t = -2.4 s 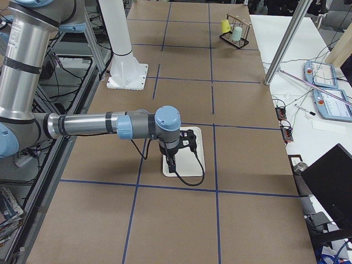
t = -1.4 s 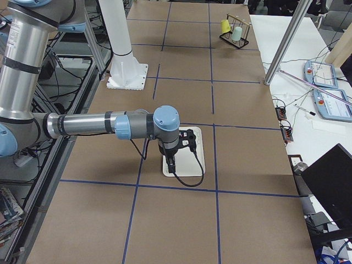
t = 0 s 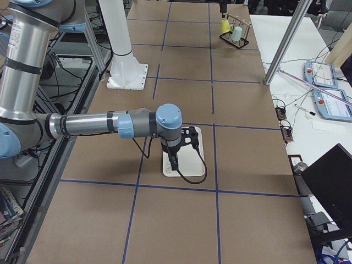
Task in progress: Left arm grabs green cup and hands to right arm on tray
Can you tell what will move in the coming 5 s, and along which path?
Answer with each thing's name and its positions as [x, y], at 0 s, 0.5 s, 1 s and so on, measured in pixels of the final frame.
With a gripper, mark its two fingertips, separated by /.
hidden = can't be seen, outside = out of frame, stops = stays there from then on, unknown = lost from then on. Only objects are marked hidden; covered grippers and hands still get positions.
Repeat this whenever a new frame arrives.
pale green cup: [237, 34] [237, 34] [237, 34] [237, 34] [238, 34] [238, 34] [239, 34] [237, 31] [231, 26] [225, 22] [217, 25]
robot's left gripper: [219, 16]/[221, 21] [231, 22]/[234, 28] [233, 26]/[235, 32] [233, 28]/[236, 34] [234, 31]/[236, 37] [233, 33]/[235, 38] [233, 34]/[235, 39] [235, 29]/[236, 33] [230, 21]/[231, 25] [223, 18]/[225, 21] [211, 26]/[213, 27]
robot's right gripper: [170, 149]/[174, 167] [170, 149]/[174, 167] [170, 150]/[173, 167] [169, 150]/[173, 168] [169, 150]/[173, 168] [169, 150]/[173, 168] [169, 150]/[173, 168] [169, 149]/[173, 166] [169, 148]/[172, 165] [172, 141]/[176, 158] [180, 121]/[183, 137]

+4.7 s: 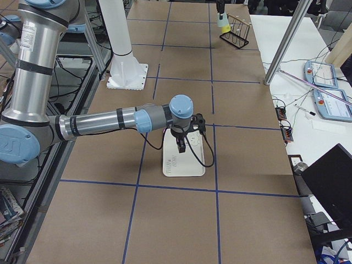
pale green cup: [223, 20] [213, 28] [202, 36] [188, 38] [174, 40] [163, 40] [160, 38] [160, 38] [160, 38] [161, 38] [163, 40]
robot's left gripper: [218, 20]/[220, 22] [206, 31]/[208, 32] [197, 39]/[200, 36] [181, 43]/[185, 36] [167, 42]/[171, 35] [158, 44]/[160, 35] [157, 44]/[159, 35] [156, 45]/[158, 36] [157, 44]/[159, 35] [157, 44]/[159, 34] [158, 44]/[161, 31]
robot's right gripper: [176, 133]/[180, 150] [182, 109]/[183, 124] [179, 73]/[179, 89] [174, 51]/[174, 67] [168, 35]/[167, 51] [163, 31]/[162, 46] [164, 29]/[163, 44] [163, 29]/[162, 43] [162, 32]/[161, 39] [161, 34]/[161, 36] [161, 35]/[161, 36]

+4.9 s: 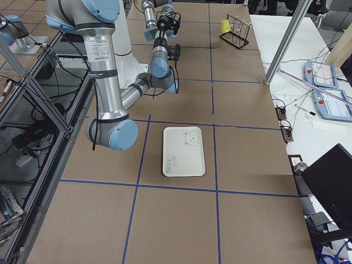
pale green cup: [161, 38] [166, 44] [174, 66] [184, 100] [184, 126] [184, 141] [185, 143] [186, 146] stops
robot's left gripper: [157, 44]/[161, 31] [161, 45]/[164, 32] [174, 47]/[177, 36] [188, 56]/[193, 50] [196, 56]/[198, 57] [198, 44]/[198, 50] [198, 36]/[197, 43] [198, 36]/[197, 42] [196, 31]/[194, 38] [197, 14]/[194, 19] outside/[194, 0]
robot's right gripper: [161, 35]/[161, 36] [164, 37]/[164, 38] [178, 60]/[177, 61] [187, 94]/[187, 95] [185, 123]/[185, 124] [183, 134]/[183, 135] [186, 139]/[186, 139] [185, 139]/[186, 142] [184, 127]/[185, 140] [183, 137]/[184, 153] [174, 153]/[176, 170]

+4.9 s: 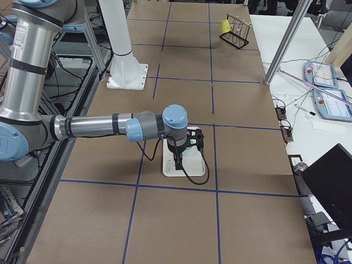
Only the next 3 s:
robot's left gripper: outside/[194, 4] outside outside stops
robot's right gripper: [177, 149]/[179, 167] [172, 152]/[175, 170] [172, 151]/[174, 169] [171, 153]/[173, 171] stops

